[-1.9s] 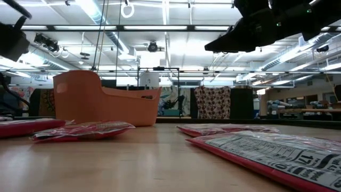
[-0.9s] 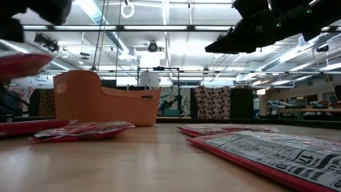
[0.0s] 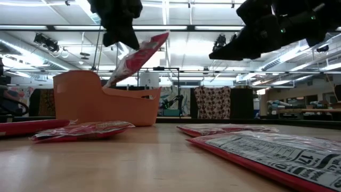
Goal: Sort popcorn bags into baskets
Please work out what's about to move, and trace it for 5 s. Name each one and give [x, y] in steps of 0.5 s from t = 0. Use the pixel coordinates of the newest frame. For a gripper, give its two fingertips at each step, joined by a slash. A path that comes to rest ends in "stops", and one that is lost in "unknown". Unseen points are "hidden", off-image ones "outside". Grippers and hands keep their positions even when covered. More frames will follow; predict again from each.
red popcorn bag: [136, 61] [124, 71] hidden hidden hidden hidden hidden hidden hidden hidden hidden
red popcorn bag: [28, 127] [28, 127] [28, 127] [28, 127] [28, 127] [28, 127] [29, 127] [29, 127] [23, 125] [33, 76] [120, 48]
robot's left gripper: [140, 48]/[140, 48] [123, 63]/[123, 62] [115, 67]/[118, 64] [106, 47]/[108, 39] [10, 59]/[9, 50] [0, 77]/[2, 80] [26, 108]/[32, 120] outside outside [6, 51]/[6, 51] [125, 33]/[125, 32]
robot's right gripper: [210, 55]/[209, 56] [214, 58]/[212, 59] [217, 56]/[215, 58] [214, 58]/[212, 59] [204, 53]/[203, 53] [201, 43]/[200, 43] [202, 42]/[200, 43] [202, 41]/[201, 42] [202, 40]/[201, 41] [202, 40]/[201, 41] [203, 42]/[201, 44]

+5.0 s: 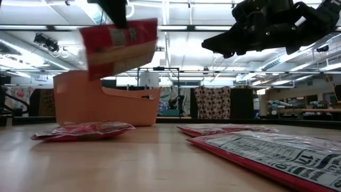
red popcorn bag: [120, 48] [126, 78] [120, 63] hidden hidden hidden hidden hidden hidden hidden hidden
red popcorn bag: [83, 131] [83, 131] [83, 131] [83, 131] [83, 131] [83, 131] [83, 131] [83, 131] [83, 131] [98, 128] [111, 117]
robot's left gripper: [125, 33]/[125, 32] [129, 63]/[129, 63] [125, 53]/[125, 53] [109, 73]/[110, 73] [119, 62]/[120, 64] [130, 44]/[124, 44] [86, 80]/[59, 89] [73, 109]/[44, 121] [76, 121]/[48, 133] [72, 134]/[61, 139] [76, 115]/[76, 115]
robot's right gripper: [203, 42]/[201, 44] [209, 47]/[206, 49] [211, 52]/[209, 54] [211, 52]/[209, 54] stops

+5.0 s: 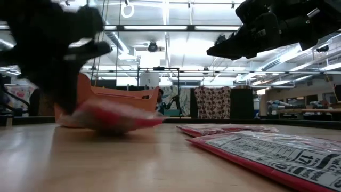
red popcorn bag: [111, 117] [147, 54] [120, 54] [111, 79] [113, 70] [116, 61] [106, 75] [103, 90] [104, 93] stops
robot's left gripper: [76, 115]/[76, 115] [127, 45]/[127, 45] [113, 43]/[113, 43] [98, 70]/[99, 70] [95, 70]/[95, 70] [111, 48]/[111, 48] [99, 59]/[99, 59] [83, 78]/[84, 78] [139, 67]/[142, 65] [178, 64]/[180, 62] [185, 95]/[186, 96]
robot's right gripper: [209, 51]/[207, 53] [209, 51]/[207, 53] [209, 51]/[207, 53] [211, 51]/[208, 53] [211, 52]/[208, 54] [211, 52]/[208, 54] [212, 52]/[209, 54] [212, 52]/[209, 54] [212, 52]/[209, 54] [226, 90]/[224, 89] [232, 68]/[229, 68]

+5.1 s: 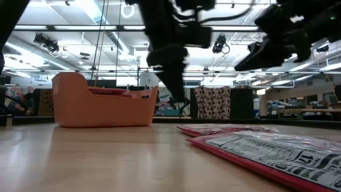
red popcorn bag: [226, 130] [226, 130] [231, 130] [227, 129] [212, 130] [213, 130] [214, 130] [213, 118] [190, 82] [155, 56] [115, 78]
robot's left gripper: [184, 101]/[184, 102] [197, 119]/[185, 129] [195, 127]/[183, 135] [187, 134]/[186, 134] [177, 90]/[177, 90] [180, 103]/[175, 108] [174, 124]/[163, 135] [168, 128]/[168, 129] [157, 70]/[157, 70] [128, 47]/[128, 47] [85, 71]/[85, 71]
robot's right gripper: [236, 68]/[233, 68] [240, 60]/[237, 61] [238, 60]/[235, 61] stops

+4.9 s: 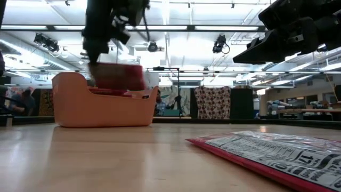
red popcorn bag: [117, 77] [107, 83] [107, 85] [108, 87] stops
red popcorn bag: [282, 157] [282, 157] [282, 157] [282, 157] [282, 157] [282, 157] [282, 157] [282, 157] [282, 157] [246, 145] [191, 124]
robot's left gripper: [94, 65]/[94, 65] [78, 74]/[79, 76] [94, 66]/[96, 68] [145, 62]/[147, 60] [156, 60]/[156, 59] [163, 74]/[162, 73] [196, 103]/[190, 109] [213, 124]/[197, 136] [216, 137]/[198, 149] [191, 143]/[190, 144] [144, 125]/[144, 125]
robot's right gripper: [237, 59]/[233, 60] [236, 57]/[232, 59] [236, 57]/[232, 59] [236, 58]/[232, 59] [234, 60]/[230, 61] [232, 64]/[228, 65] stops

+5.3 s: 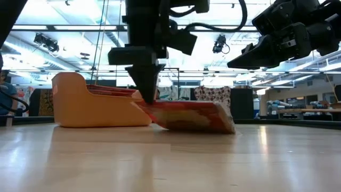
red popcorn bag: [186, 116] [184, 116] [182, 116] [178, 113] [174, 108] [169, 102] [160, 91] [135, 39] [105, 59] [101, 76] [106, 83]
robot's left gripper: [150, 104]/[150, 104] [149, 102]/[149, 102] [149, 103]/[149, 103] [148, 104]/[148, 104] [153, 102]/[151, 104] [167, 93]/[164, 100] [154, 93]/[153, 93] [132, 41]/[132, 40] [103, 59]/[104, 59] [98, 75]/[99, 75] [101, 73]/[105, 72]
robot's right gripper: [231, 64]/[227, 65] [234, 59]/[228, 61] [232, 95]/[224, 89] [213, 117]/[209, 104] [199, 110]/[199, 108] [194, 84]/[194, 83] [196, 75]/[196, 73] [208, 55]/[209, 53] [212, 65]/[211, 62] [210, 67]/[209, 64] [210, 67]/[209, 64]

